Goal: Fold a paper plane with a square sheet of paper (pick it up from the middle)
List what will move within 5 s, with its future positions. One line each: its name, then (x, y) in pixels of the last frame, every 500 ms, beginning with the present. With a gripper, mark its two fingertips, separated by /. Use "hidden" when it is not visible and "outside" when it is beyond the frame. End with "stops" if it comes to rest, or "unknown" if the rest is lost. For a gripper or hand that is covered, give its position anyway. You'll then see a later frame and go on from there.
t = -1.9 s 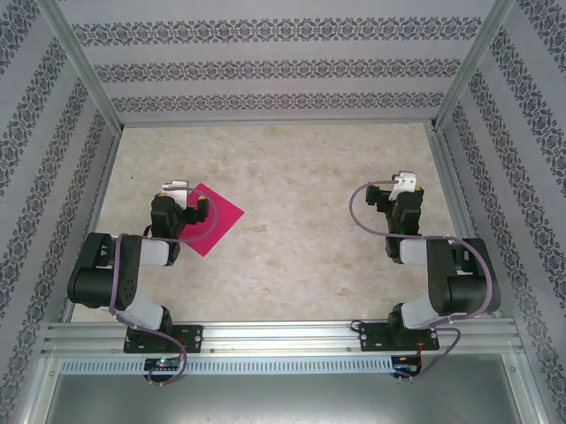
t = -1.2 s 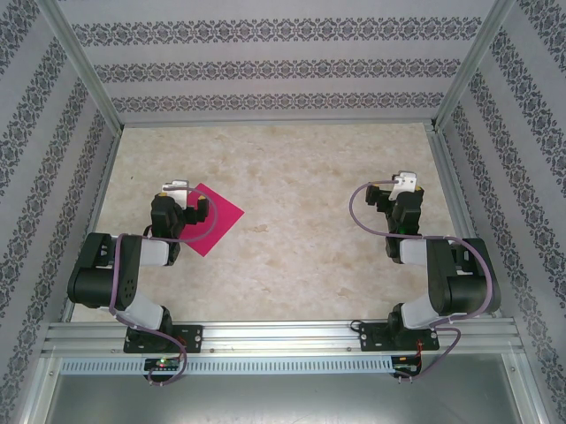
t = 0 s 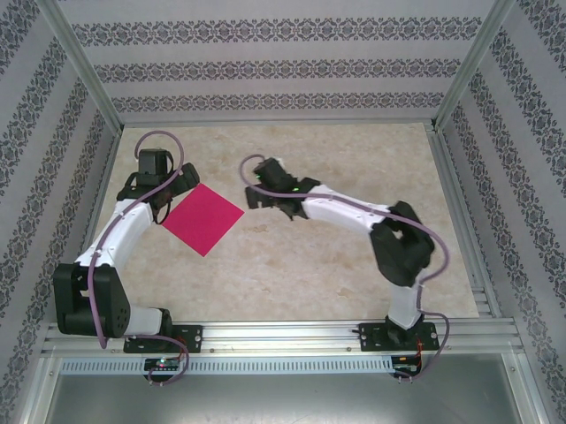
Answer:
pink square paper sheet: (203, 218) (203, 218) (238, 223) (274, 228) (286, 231) (292, 233) (291, 233) (292, 232) (293, 231) (293, 231) (284, 231)
robot's left gripper: (161, 189)/(189, 175) (149, 196)/(175, 177) (150, 190)/(175, 170) (152, 191)/(177, 172) (159, 192)/(183, 173) (164, 194)/(188, 175) (165, 195)/(189, 177) (167, 194)/(190, 176) (167, 194)/(190, 176) (168, 195)/(192, 176) (173, 196)/(196, 178)
robot's right gripper: (254, 195)/(284, 189) (212, 212)/(239, 200) (222, 220)/(248, 207) (287, 230)/(316, 225) (288, 236)/(318, 230) (280, 239)/(306, 228) (282, 239)/(305, 231) (284, 236)/(306, 230) (277, 227)/(303, 219) (278, 232)/(300, 225) (277, 229)/(284, 228)

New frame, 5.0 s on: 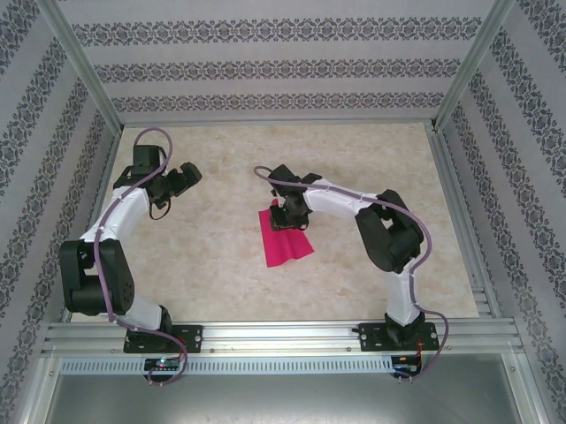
robot's left gripper: (173, 196)/(196, 178) (203, 204)/(225, 189) (225, 211)/(246, 199) (243, 220)/(259, 213) (245, 219)/(260, 213) (247, 220)/(261, 215) (252, 220)/(264, 216) (254, 220)/(263, 217) (271, 224)/(274, 223) (275, 228)/(276, 227) (274, 229)/(275, 228)
robot's right gripper: (276, 229)/(283, 228) (267, 215)/(275, 218) (280, 222)/(296, 225) (285, 221)/(299, 225) stops

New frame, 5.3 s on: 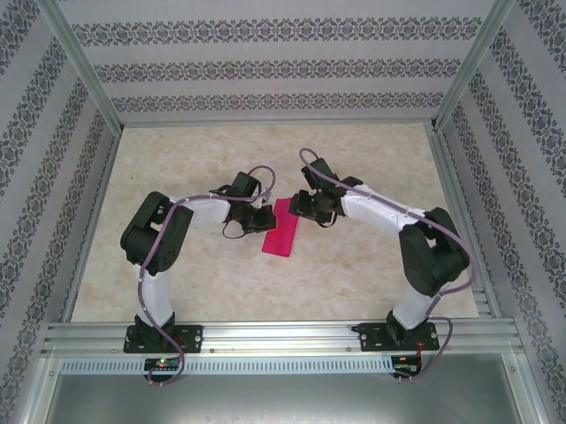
robot's right gripper: (293, 212)/(307, 216) (284, 221)/(285, 221) (286, 229)/(286, 229) (300, 231)/(301, 231) (285, 219)/(286, 219) (292, 222)/(292, 222) (299, 206)/(299, 206) (292, 213)/(292, 213) (305, 204)/(305, 204) (295, 210)/(295, 210) (282, 238)/(282, 238)

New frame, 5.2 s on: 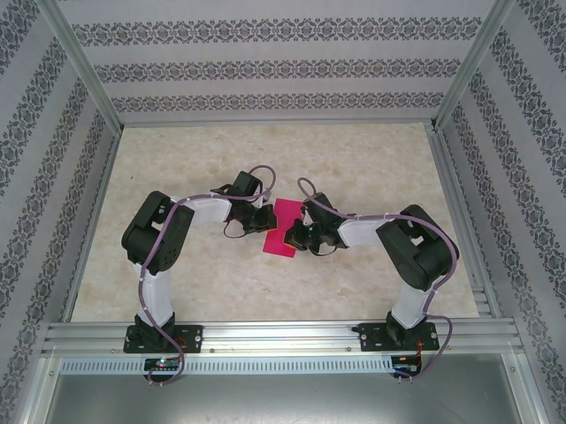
pink square paper sheet: (284, 228) (284, 228) (284, 228) (284, 228) (284, 228) (284, 228) (284, 228) (285, 228) (294, 230) (299, 231) (299, 232)
robot's left gripper: (274, 230)/(274, 230) (274, 231)/(274, 230) (274, 230)/(274, 230) (274, 230)/(274, 230) (274, 230)/(274, 230) (274, 230)/(274, 230) (274, 229)/(275, 229) (276, 228)/(276, 228) (280, 240)/(282, 240) (297, 244)/(297, 244) (302, 244)/(303, 244)
robot's right gripper: (284, 243)/(285, 243) (292, 252)/(292, 252) (283, 246)/(283, 246) (288, 257)/(288, 257) (284, 232)/(284, 232) (291, 241)/(291, 241) (296, 227)/(296, 227) (291, 221)/(291, 221) (318, 235)/(318, 235) (308, 230)/(308, 230) (307, 237)/(307, 238)

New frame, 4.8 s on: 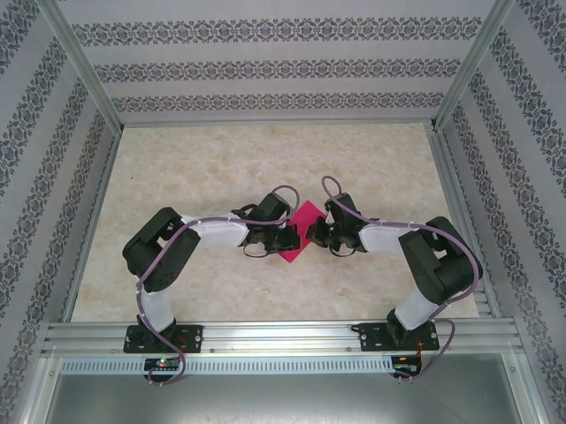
pink square paper sheet: (299, 231) (299, 232) (300, 230) (304, 225) (306, 223) (308, 220) (311, 216) (304, 223) (293, 230) stops
robot's right gripper: (306, 237)/(307, 237) (307, 237)/(307, 237) (307, 235)/(307, 235) (318, 224)/(318, 224) (327, 216)/(327, 216) (328, 211)/(328, 211) (329, 210)/(329, 210) (328, 213)/(328, 213) (311, 228)/(311, 228) (312, 228)/(312, 228) (327, 219)/(327, 219)

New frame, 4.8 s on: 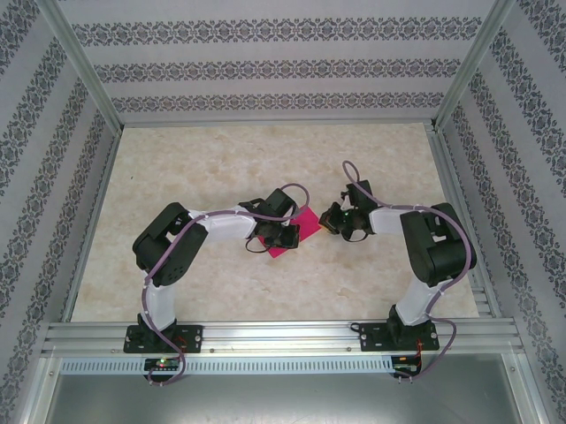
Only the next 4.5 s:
pink square paper sheet: (291, 231) (291, 231) (290, 231) (290, 231) (279, 225) (277, 227) (276, 227) (278, 229) stops
robot's left gripper: (294, 246)/(294, 246) (293, 245)/(297, 245) (245, 209)/(256, 204) (220, 211)/(238, 203) (209, 225)/(236, 214) (213, 227)/(237, 214) (215, 229)/(239, 215) (225, 231)/(242, 219) (242, 238)/(257, 230) (251, 251)/(267, 243)
robot's right gripper: (320, 224)/(320, 224) (327, 212)/(328, 212) (304, 228)/(312, 231) (296, 226)/(308, 229) (281, 219)/(291, 216) (265, 208)/(271, 207) (266, 240)/(266, 240) (272, 249)/(272, 249) (280, 225)/(286, 226) (285, 229)/(290, 230)

